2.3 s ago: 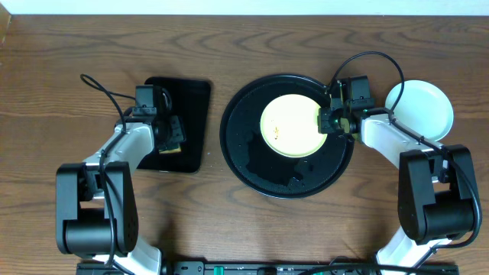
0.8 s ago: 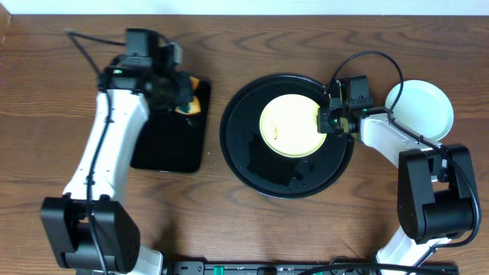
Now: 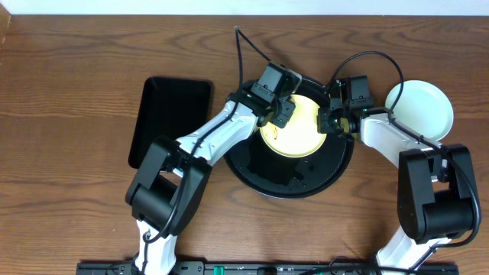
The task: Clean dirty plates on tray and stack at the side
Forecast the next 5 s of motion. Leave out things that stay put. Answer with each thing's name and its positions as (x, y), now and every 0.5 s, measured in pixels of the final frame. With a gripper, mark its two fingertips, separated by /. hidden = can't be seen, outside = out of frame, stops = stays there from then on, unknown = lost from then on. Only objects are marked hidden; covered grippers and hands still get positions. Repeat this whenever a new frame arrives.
green and yellow sponge: (278, 112) (279, 113) (278, 116) (277, 118) (276, 121) (275, 124) (273, 115) (272, 106) (257, 102) (222, 105) (190, 111)
robot's left gripper: (282, 104)/(283, 105) (279, 101)/(280, 102) (275, 111)/(276, 112) (275, 117)/(276, 118) (274, 120)/(275, 121) (275, 124)/(276, 125) (275, 127)/(276, 128) (292, 137)/(293, 137) (265, 88)/(267, 88) (270, 108)/(272, 108) (177, 104)/(178, 104)

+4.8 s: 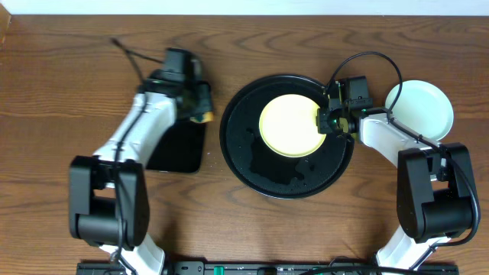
green and yellow sponge: (201, 106) (175, 118) (170, 120) stops
yellow plate: (293, 125) (293, 125) (292, 125) (291, 109) (304, 97) (328, 89) (351, 80) (435, 91) (420, 111) stops
robot's left gripper: (202, 104)/(204, 103) (163, 115)/(184, 110) (163, 121)/(190, 115) stops
robot's right gripper: (320, 119)/(322, 119) (313, 120)/(324, 119) (320, 117)/(320, 117) (339, 92)/(339, 92) (294, 88)/(294, 88) (299, 89)/(299, 89) (360, 76)/(360, 76) (474, 103)/(478, 106) (423, 96)/(442, 105) (344, 110)/(376, 108) (343, 111)/(375, 109)

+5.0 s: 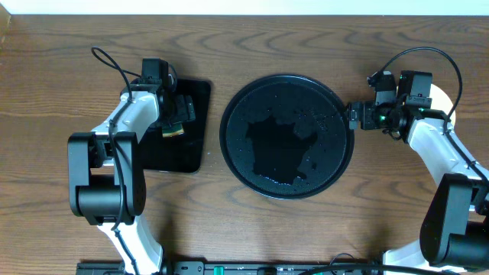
robot's left gripper: (163, 121)/(190, 114) (163, 121)/(190, 114) (163, 121)/(190, 114) (163, 121)/(190, 114) (163, 121)/(190, 114) (163, 121)/(190, 114) (163, 121)/(190, 114) (163, 121)/(190, 114) (123, 71)/(162, 64) (83, 116)/(132, 112) (108, 142)/(151, 141)
robot's right gripper: (343, 111)/(375, 109) (367, 86)/(409, 79) (405, 129)/(472, 119) (368, 151)/(421, 142) (357, 158)/(400, 154) (361, 157)/(405, 155) stops

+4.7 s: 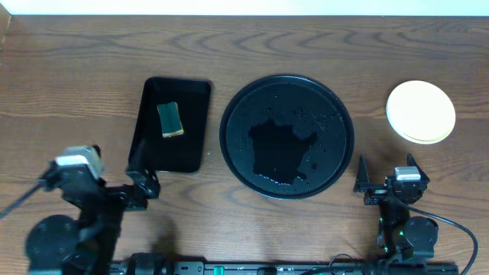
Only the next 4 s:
robot's left gripper: (100, 144)/(146, 140) (104, 140)/(149, 142) (127, 145)/(165, 146) (141, 156)/(176, 156) stops

